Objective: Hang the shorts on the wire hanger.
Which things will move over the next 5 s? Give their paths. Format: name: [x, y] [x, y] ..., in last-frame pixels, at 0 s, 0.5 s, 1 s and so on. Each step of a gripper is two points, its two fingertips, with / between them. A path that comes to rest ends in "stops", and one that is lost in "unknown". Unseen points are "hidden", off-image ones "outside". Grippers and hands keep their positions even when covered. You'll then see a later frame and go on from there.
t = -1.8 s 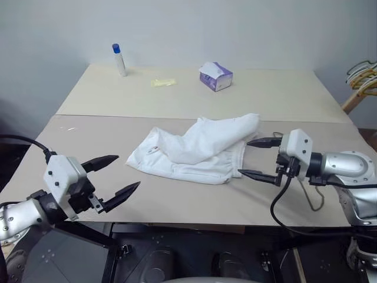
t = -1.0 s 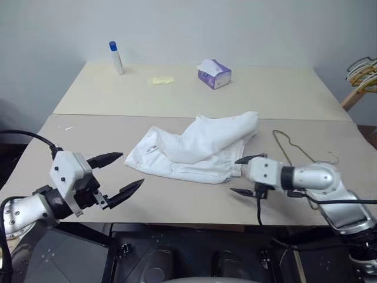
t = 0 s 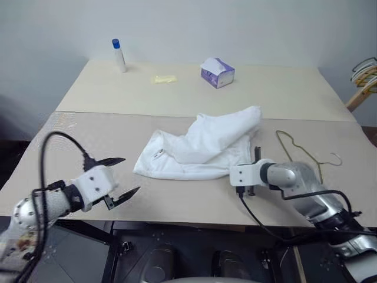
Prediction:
white shorts: [201, 147] [204, 149] [205, 152] [205, 158] [197, 124] [183, 62] [183, 88] [180, 148] [179, 158] [182, 77] [185, 33]
olive wire hanger: [309, 163] [311, 163] [304, 160] [296, 157] [292, 156] [291, 157] [286, 155] [283, 155] [284, 157] [293, 160] [292, 159]
left gripper: [126, 159]/[141, 187] [151, 161]/[150, 183] [147, 171]/[147, 180] [143, 175]/[143, 177] [132, 105]/[132, 107] [117, 5]/[119, 8] [124, 73]/[125, 76] [135, 193]/[134, 196] [130, 232]/[129, 235] outside [110, 0]/[112, 1]
right gripper: [234, 169]/[234, 172] [237, 169]/[237, 171] [239, 171]/[239, 173] [243, 171]/[243, 173] [245, 107]/[244, 110] [246, 20]/[245, 23] [243, 73]/[243, 77] [231, 163]/[232, 167] [239, 198]/[241, 202] outside [258, 14]/[256, 18]

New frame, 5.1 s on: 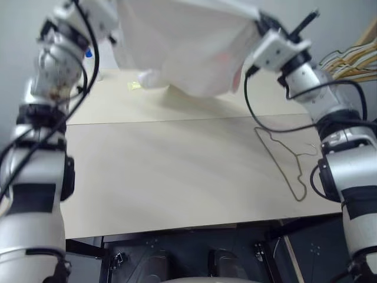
white shorts: [186, 44] [182, 99] [178, 154] [178, 175] [183, 179] [175, 183] [170, 187] [170, 187] [169, 188] stops
olive wire hanger: [286, 157] [283, 156] [280, 155] [281, 155] [286, 156] [276, 152] [267, 151] [267, 151] [262, 144] [248, 128] [232, 118]
left gripper: [110, 0]/[112, 1] [118, 102]/[119, 104] [127, 203]/[126, 206] [128, 210]/[123, 234] [124, 154]/[130, 189] [163, 131]/[173, 160] [172, 135]/[181, 164] [169, 135]/[179, 164] [169, 129]/[181, 156] [171, 114]/[184, 137] [179, 110]/[192, 131]
right gripper: [258, 14]/[256, 18] [244, 92]/[243, 97] [229, 171]/[231, 175] [236, 187]/[239, 203] [263, 168]/[258, 193] [299, 159]/[286, 167] [303, 170]/[289, 179] [291, 171]/[279, 178] [281, 164]/[277, 166] [280, 135]/[278, 138] [274, 110]/[272, 113]

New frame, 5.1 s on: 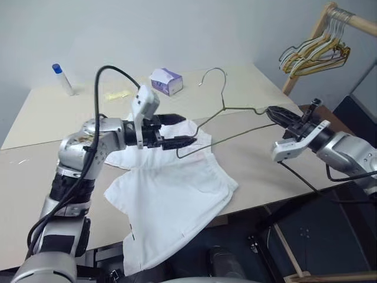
white shorts: [166, 190] [163, 192] [163, 192] [162, 193] [168, 189] [173, 187] stops
olive wire hanger: [227, 120] [220, 110] [219, 108] [209, 118] [211, 141] [217, 146] [218, 149] [219, 150] [219, 149] [228, 145] [251, 140]
left gripper: [186, 119]/[197, 139] [190, 139]/[199, 157] [193, 147]/[193, 150] [178, 145]/[178, 148] [174, 152]/[174, 156] [179, 154]/[179, 157] [179, 155]/[180, 158] [180, 157]/[181, 160] [180, 156]/[180, 159] [175, 146]/[177, 155] [165, 125]/[172, 149]
right gripper: [268, 108]/[267, 111] [265, 96]/[264, 99] [265, 93]/[263, 97] [264, 106]/[254, 132] [253, 128]/[247, 155] [245, 147]/[242, 161] [246, 149]/[243, 160] [244, 143]/[239, 170] [249, 151]/[245, 169] [253, 165]/[252, 169] [264, 177]/[263, 179]

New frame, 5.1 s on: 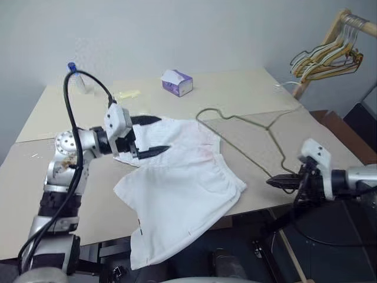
white shorts: [173, 187] [177, 185] [182, 184] [184, 183] [186, 182] [186, 182] [186, 182] [187, 179] [186, 180] [184, 182] [181, 180]
olive wire hanger: [257, 139] [267, 152] [265, 162] [262, 162] [258, 157] [245, 153] [250, 151] [247, 148] [248, 147] [246, 147] [237, 144]
left gripper: [162, 119]/[170, 147] [163, 138]/[171, 166] [162, 147]/[170, 175] [164, 146]/[173, 175] [166, 145]/[175, 175] [168, 143]/[177, 174] [167, 142]/[176, 173] [167, 142]/[176, 173] [168, 142]/[177, 173] [169, 141]/[178, 172] [169, 134]/[176, 166]
right gripper: [267, 180]/[266, 182] [270, 192]/[270, 195] [270, 200]/[269, 202] [270, 201]/[269, 203] [265, 193]/[264, 196] [254, 187]/[253, 190] [261, 185]/[260, 187] [261, 181]/[260, 184] [262, 181]/[262, 183] [260, 180]/[259, 182] [254, 174]/[254, 176]

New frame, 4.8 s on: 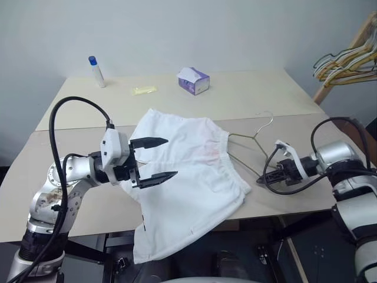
white shorts: [183, 182] [180, 178] [177, 173] [175, 173] [174, 173] [174, 173] [172, 172] [171, 171] [172, 172] [180, 177] [181, 178]
olive wire hanger: [243, 147] [230, 139] [216, 131] [207, 134] [206, 133] [200, 129] [193, 120] [189, 111] [186, 115] [173, 130] [163, 138]
left gripper: [169, 141]/[178, 172] [168, 126]/[173, 158] [167, 112]/[167, 144] [173, 116]/[168, 145] [170, 138]/[170, 141] [166, 139]/[166, 141] [162, 139]/[162, 141] [160, 137]/[160, 139] [157, 140]/[157, 141] [146, 151]/[146, 153] [138, 156]/[138, 159]
right gripper: [257, 179]/[256, 182] [251, 168]/[251, 170] [246, 157]/[245, 159] [242, 157]/[240, 159] [240, 157]/[239, 159] [254, 144]/[246, 165] [237, 145]/[225, 161] [221, 147]/[207, 157] [214, 151]/[213, 153] [226, 154]/[224, 157] [229, 154]/[228, 157]

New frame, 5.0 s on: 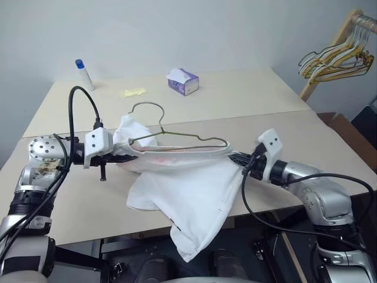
white shorts: [181, 178] [181, 178] [184, 176] [187, 174] [192, 172] [199, 171] [206, 171] [207, 172] [207, 172] [207, 175] [215, 178]
olive wire hanger: [163, 138] [164, 146] [170, 144] [176, 142] [183, 139] [190, 139] [198, 139] [200, 140] [200, 138] [204, 136] [234, 138]
left gripper: [138, 156]/[138, 159] [136, 158]/[136, 160] [141, 155]/[141, 157] [146, 152]/[146, 154] [152, 147]/[152, 150] [158, 147]/[158, 149] [164, 146]/[164, 149] [166, 147]/[166, 149] [167, 147]/[167, 149] [171, 139]/[172, 150] [165, 100]/[176, 121]
right gripper: [229, 154]/[228, 157] [230, 154]/[229, 156] [235, 143]/[230, 153] [239, 132]/[230, 150] [242, 122]/[230, 146] [236, 128]/[226, 150] [230, 135]/[222, 154] [232, 135]/[224, 154] [229, 144]/[226, 151] [230, 152]/[229, 154] [249, 164]/[248, 166]

